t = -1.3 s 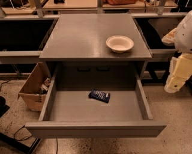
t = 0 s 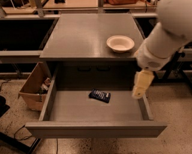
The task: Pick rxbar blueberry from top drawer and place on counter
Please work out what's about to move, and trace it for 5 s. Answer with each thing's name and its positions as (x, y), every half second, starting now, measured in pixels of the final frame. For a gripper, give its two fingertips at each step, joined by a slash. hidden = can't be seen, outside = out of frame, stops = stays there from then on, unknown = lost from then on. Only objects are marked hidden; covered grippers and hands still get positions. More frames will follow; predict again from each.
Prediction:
dark blue snack bar: (100, 96) (100, 96) (100, 96) (100, 96) (100, 96) (99, 96) (99, 99) (98, 97) (94, 76) (82, 58) (72, 45)
robot gripper with yellow fingers: (136, 97)/(138, 82) (118, 99)/(121, 87) (104, 102)/(108, 90) (95, 104)/(99, 93) (93, 105)/(97, 94) (97, 105)/(101, 95) (98, 103)/(100, 96) (98, 102)/(99, 95) (95, 83)/(96, 76) (82, 64)/(82, 57) (73, 51)/(73, 44)

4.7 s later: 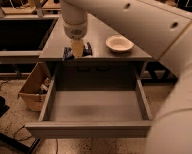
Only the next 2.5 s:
dark blue snack bar: (77, 52) (69, 42) (60, 32) (61, 28) (61, 26) (64, 39)
robot gripper with yellow fingers: (78, 57)/(78, 51) (70, 47)/(70, 41) (62, 37)/(63, 31) (62, 33)/(64, 27) (62, 32)/(64, 26) (63, 34)/(66, 26)

